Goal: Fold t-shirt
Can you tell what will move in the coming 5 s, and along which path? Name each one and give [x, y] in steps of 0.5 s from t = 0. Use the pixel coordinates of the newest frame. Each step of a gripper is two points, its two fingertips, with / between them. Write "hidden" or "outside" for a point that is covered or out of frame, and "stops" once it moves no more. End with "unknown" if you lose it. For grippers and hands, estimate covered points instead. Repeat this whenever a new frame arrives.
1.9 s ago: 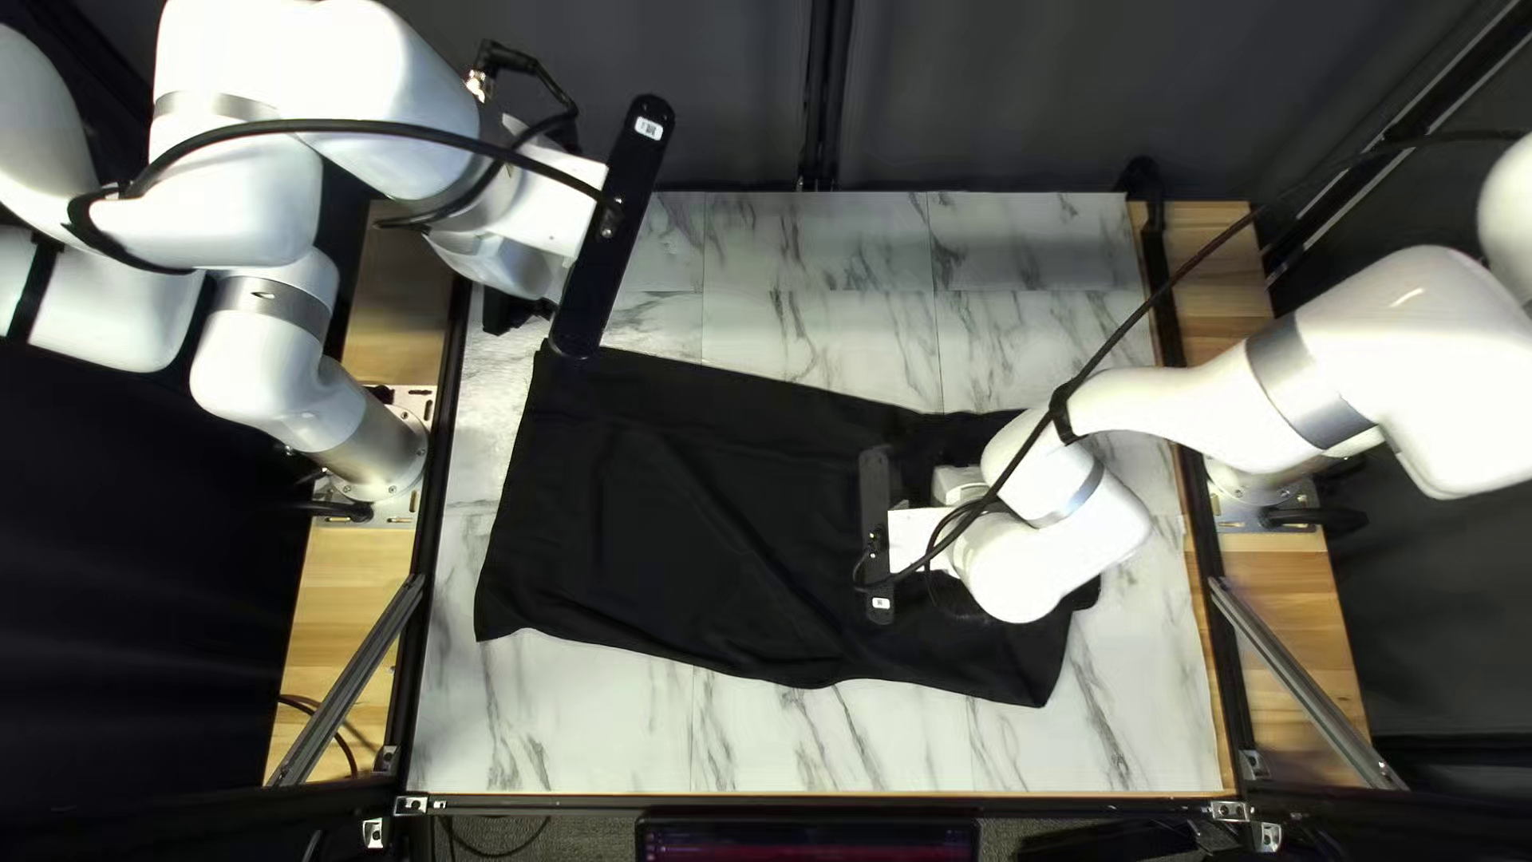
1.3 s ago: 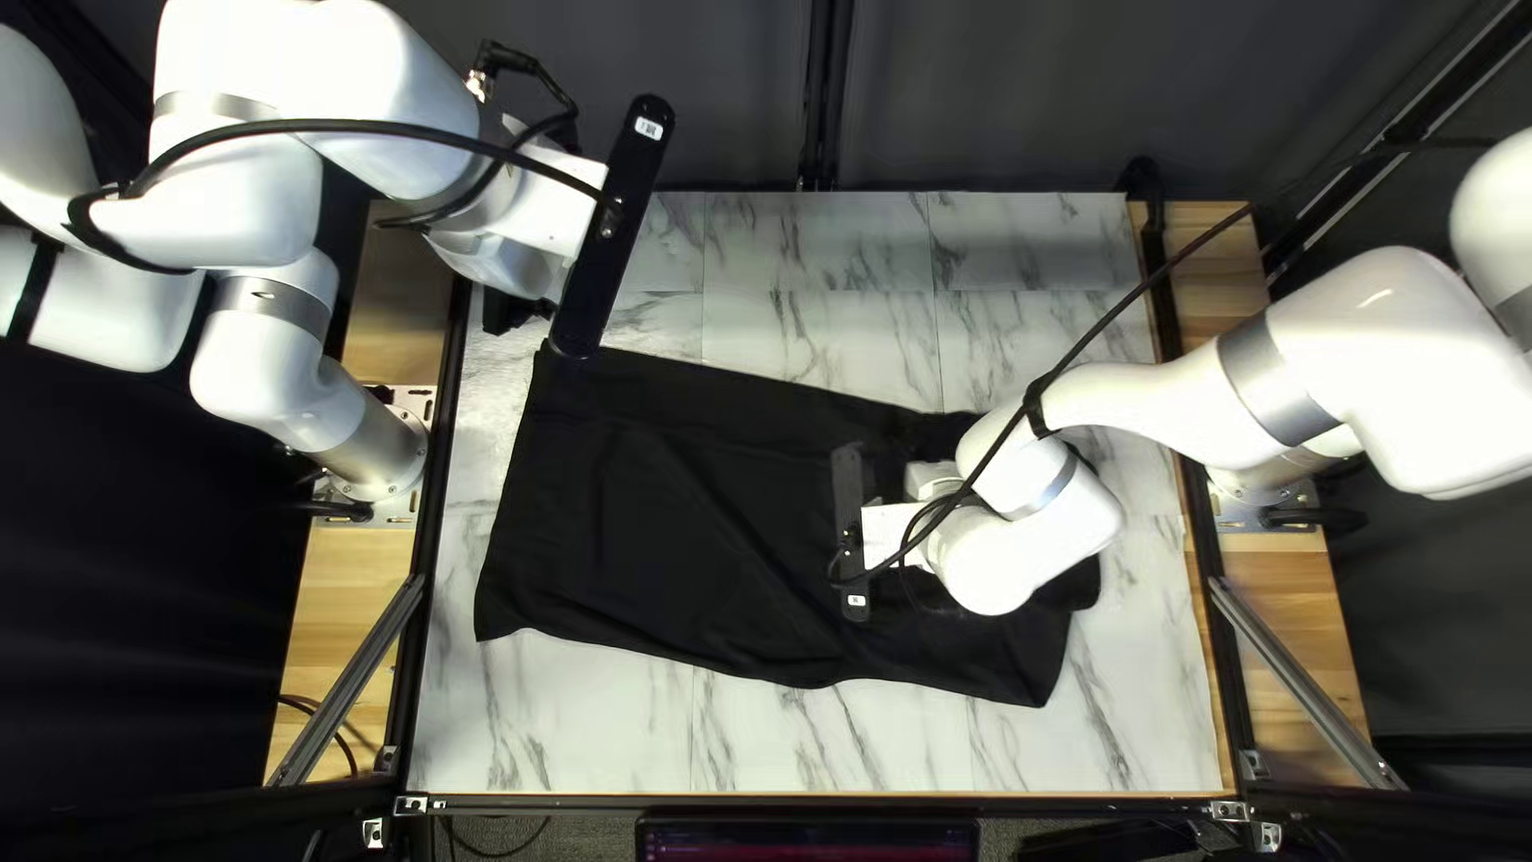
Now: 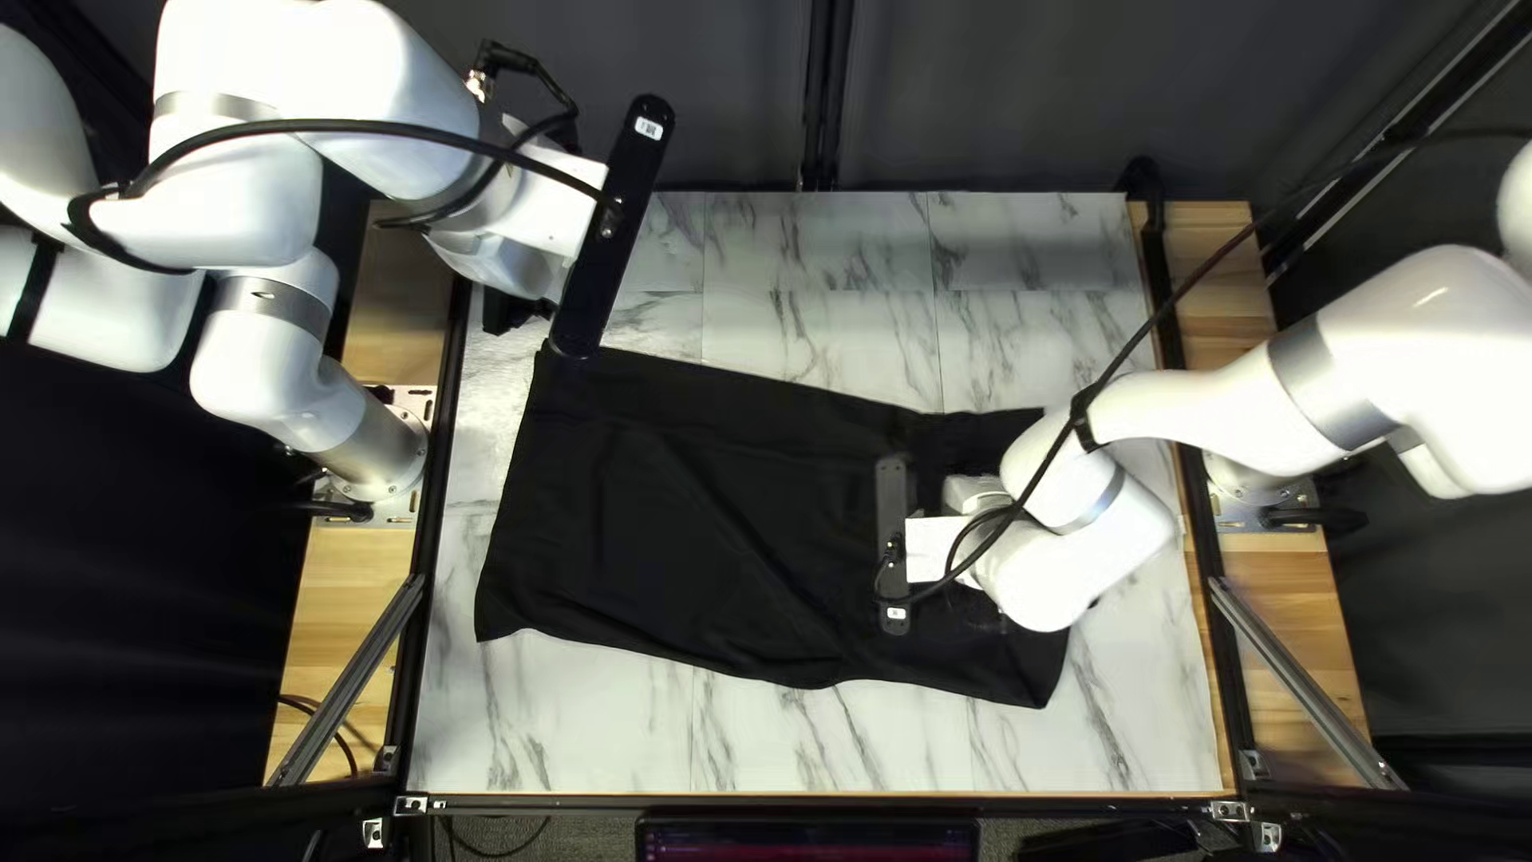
right gripper: [934, 469]/[938, 565] [937, 449]/[940, 546] [940, 429]/[943, 527] [950, 378]/[954, 478] [959, 410]/[962, 510] [989, 421]/[985, 523] [996, 410]/[991, 513] [1002, 401]/[1010, 504] [1001, 415]/[1002, 509] [1006, 417]/[1001, 497] [1011, 418]/[1002, 483]

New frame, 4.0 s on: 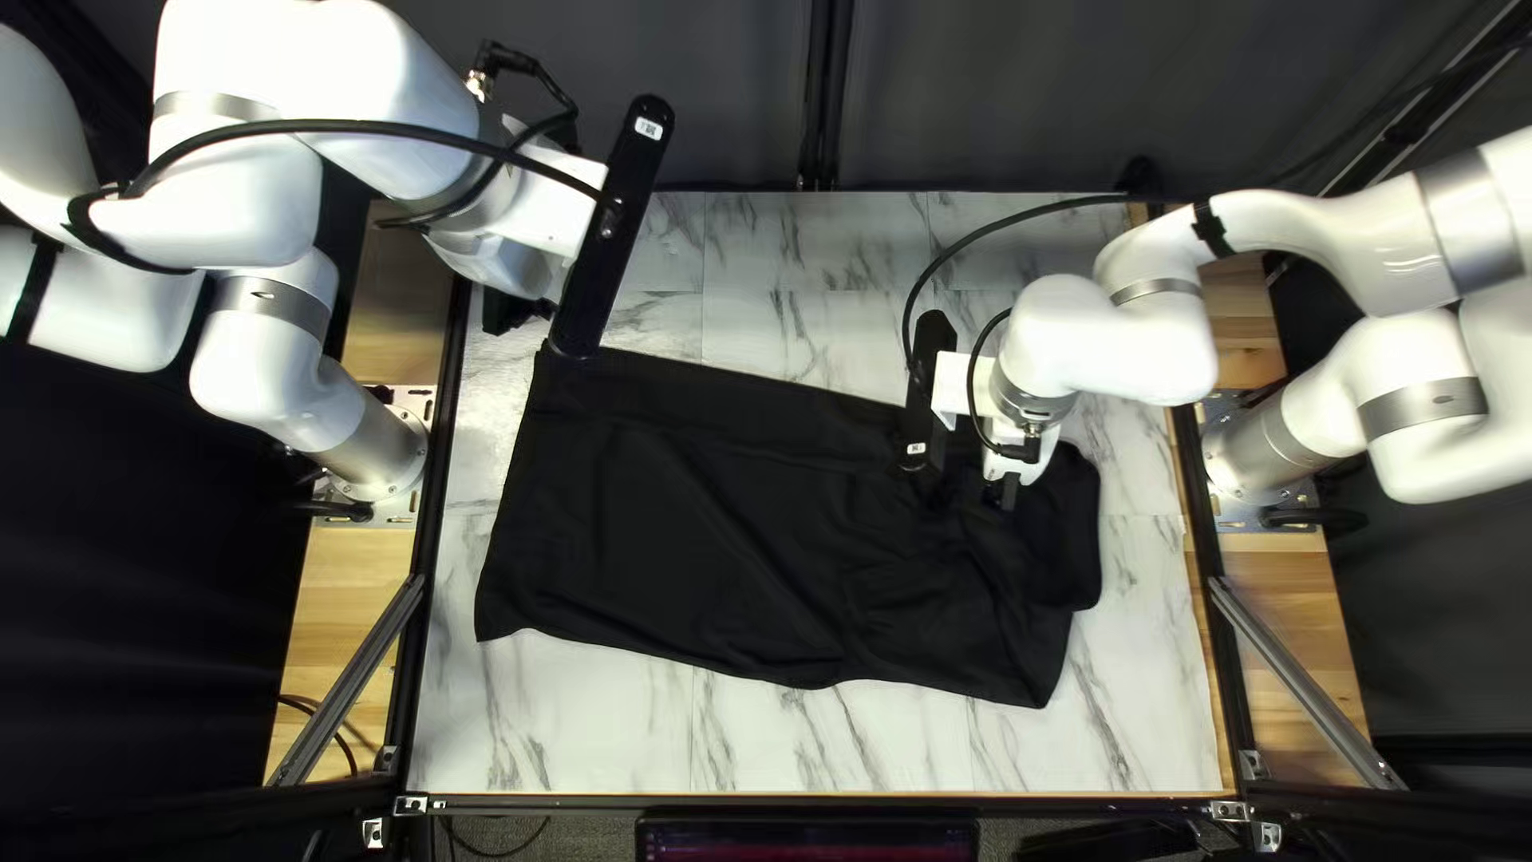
right gripper: [1001, 417]/[1001, 510] [1006, 418]/[1001, 496] [1012, 418]/[1002, 482] [1013, 422]/[1001, 477] [1009, 428]/[998, 484] [1005, 434]/[995, 491] [1024, 409]/[1009, 470] [1015, 415]/[1019, 488] [998, 430]/[1026, 516] [988, 421]/[1031, 510] [980, 412]/[1030, 498]

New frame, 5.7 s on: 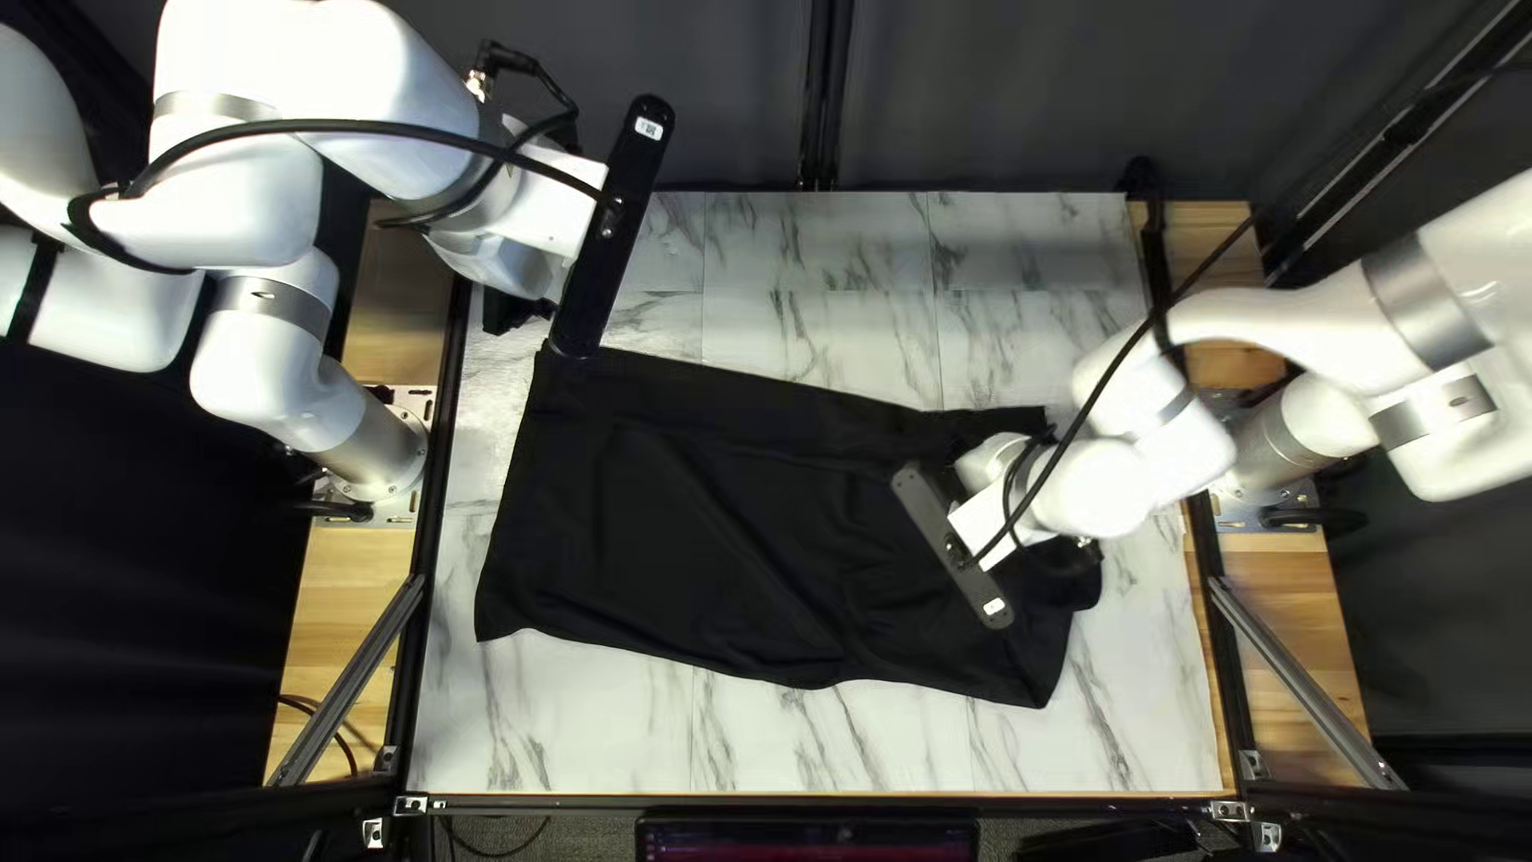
right gripper: [948, 448]/[1003, 532] [940, 443]/[995, 525] [937, 440]/[992, 521] [931, 415]/[985, 498] [924, 385]/[977, 469] [921, 390]/[974, 474] [900, 390]/[953, 474] [904, 363]/[956, 447] [918, 379]/[971, 463] [913, 402]/[966, 486] [903, 421]/[956, 505]

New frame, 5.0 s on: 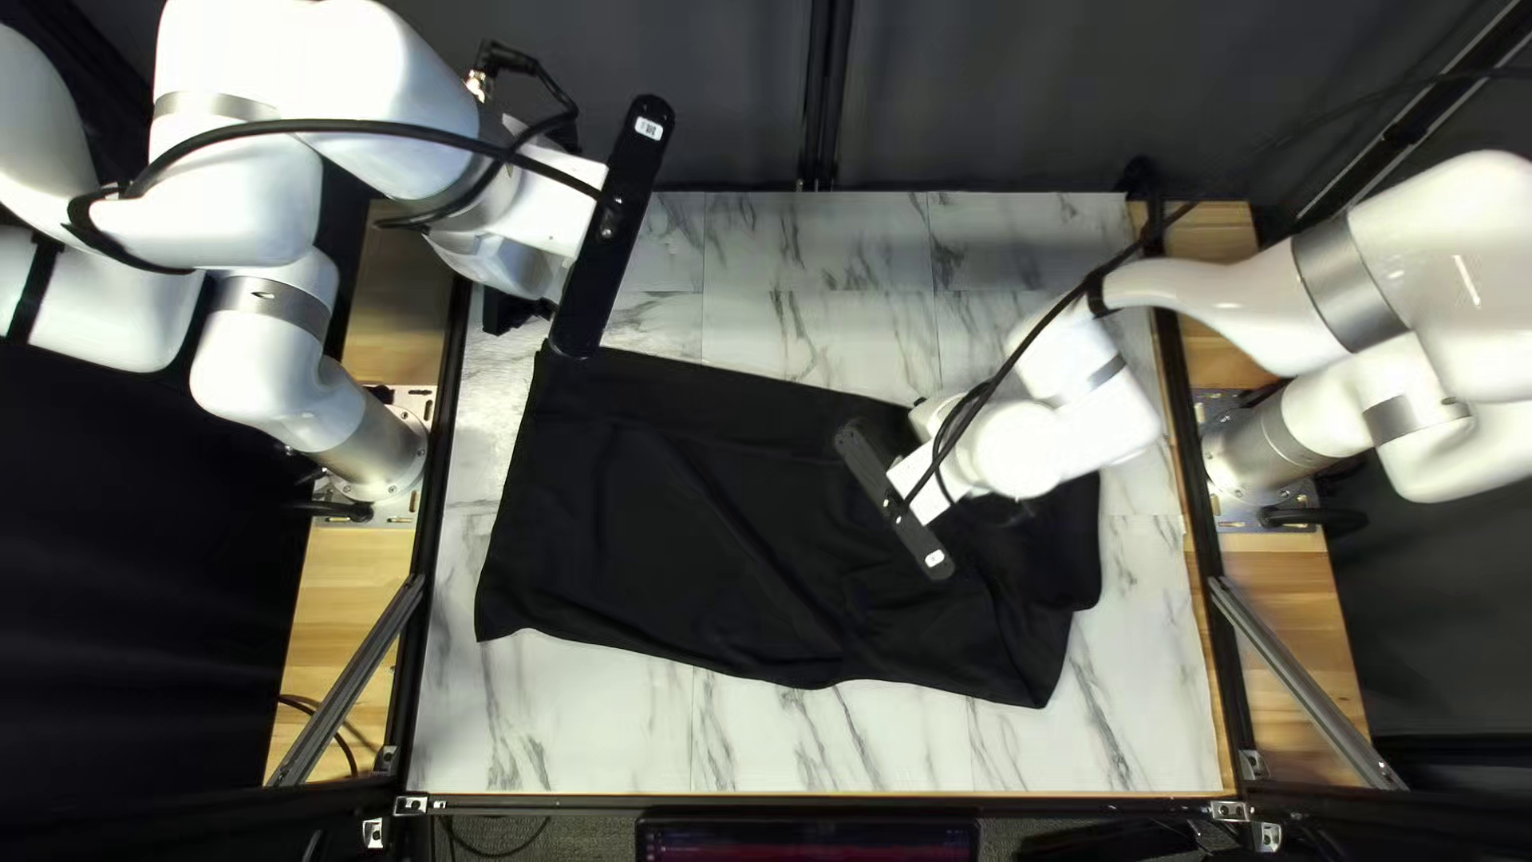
right gripper: [905, 419]/[958, 503] [887, 433]/[940, 517] [890, 417]/[942, 501] [954, 417]/[1003, 501] [984, 437]/[1028, 521] [994, 460]/[1032, 546] [995, 466]/[1028, 555] [993, 464]/[1024, 555] [991, 460]/[1022, 551] [994, 468]/[1020, 545] [1004, 494]/[1016, 525]

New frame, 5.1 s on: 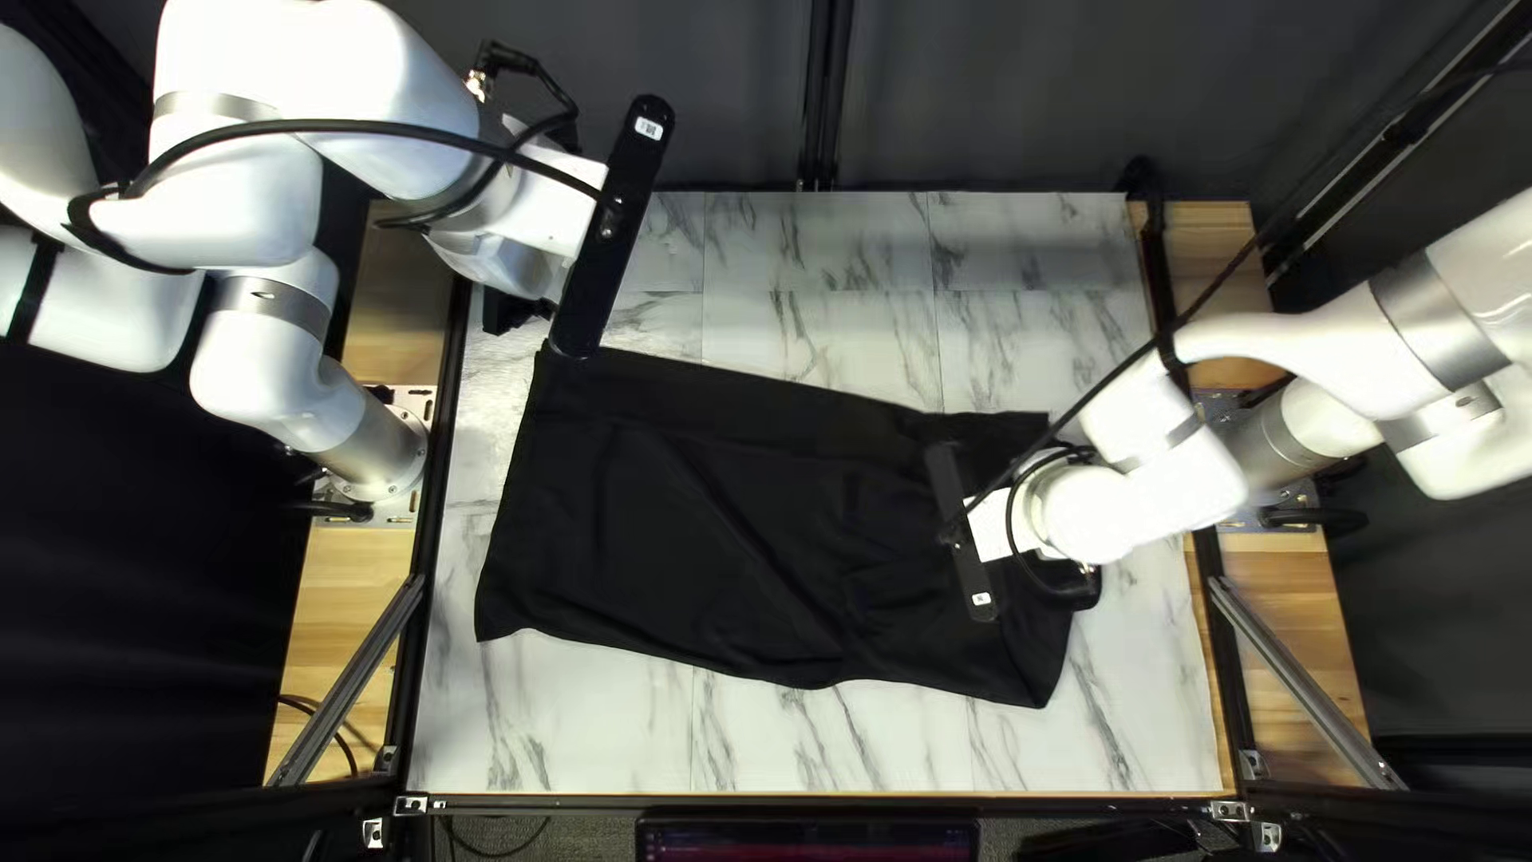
right gripper: [1005, 498]/[1015, 522] [1002, 510]/[1008, 525] [973, 483]/[985, 511] [925, 426]/[948, 483] [876, 369]/[912, 455] [889, 379]/[927, 468] [898, 391]/[936, 480] [885, 388]/[924, 476] [943, 412]/[984, 500] [963, 470]/[1005, 558] [984, 527]/[1027, 616]

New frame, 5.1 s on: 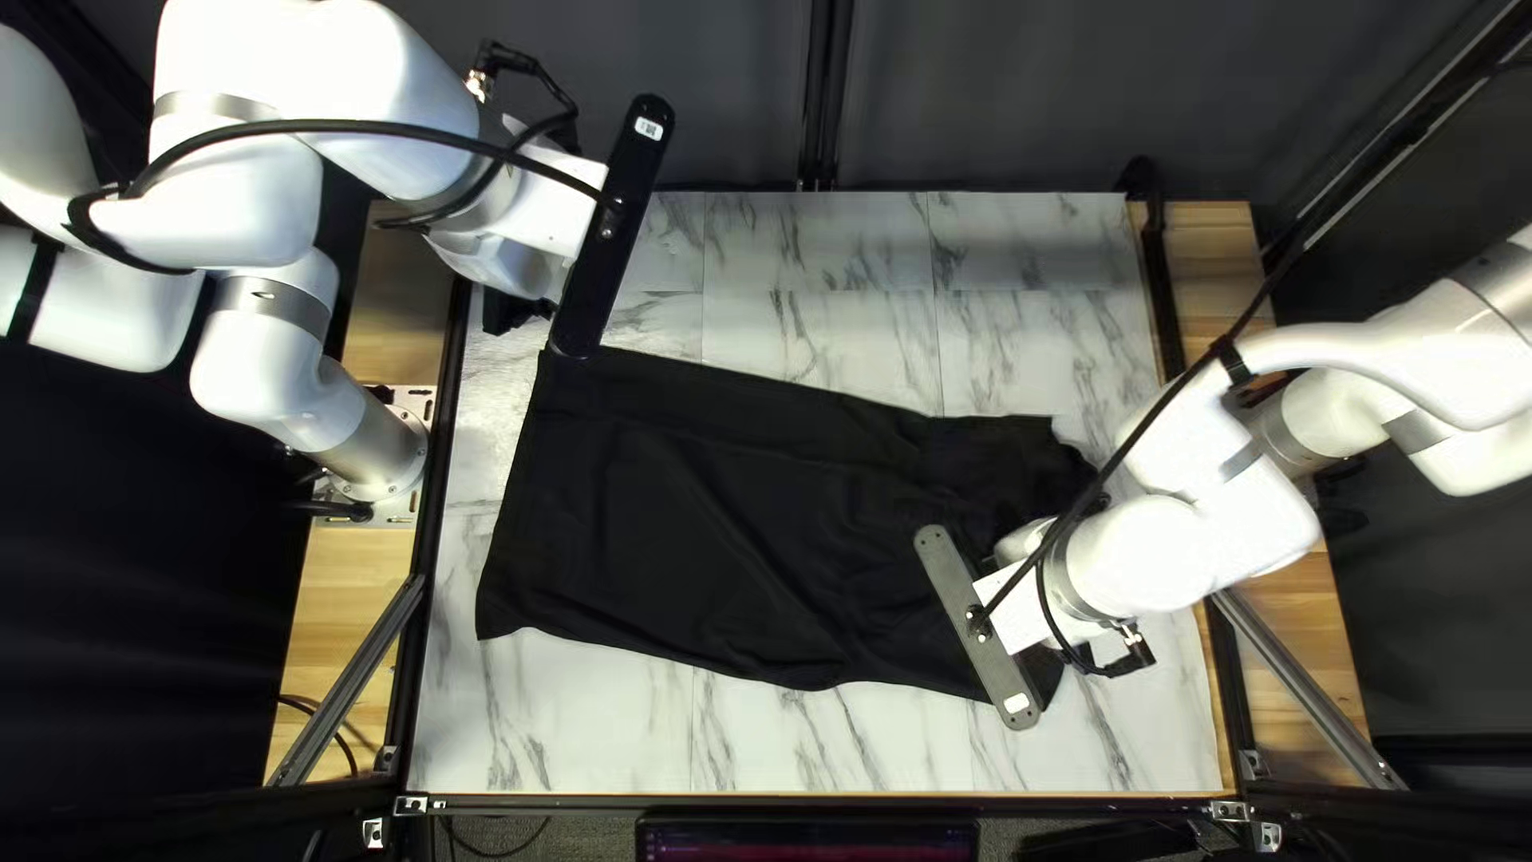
right gripper: [989, 541]/[1032, 630] [990, 558]/[1006, 656] [1001, 556]/[1014, 658] [998, 561]/[1009, 661] [989, 571]/[996, 659] [989, 593]/[993, 652] [995, 623]/[995, 646] [994, 616]/[994, 630] [997, 583]/[995, 597] [1004, 552]/[1001, 566] [1010, 534]/[1005, 548]

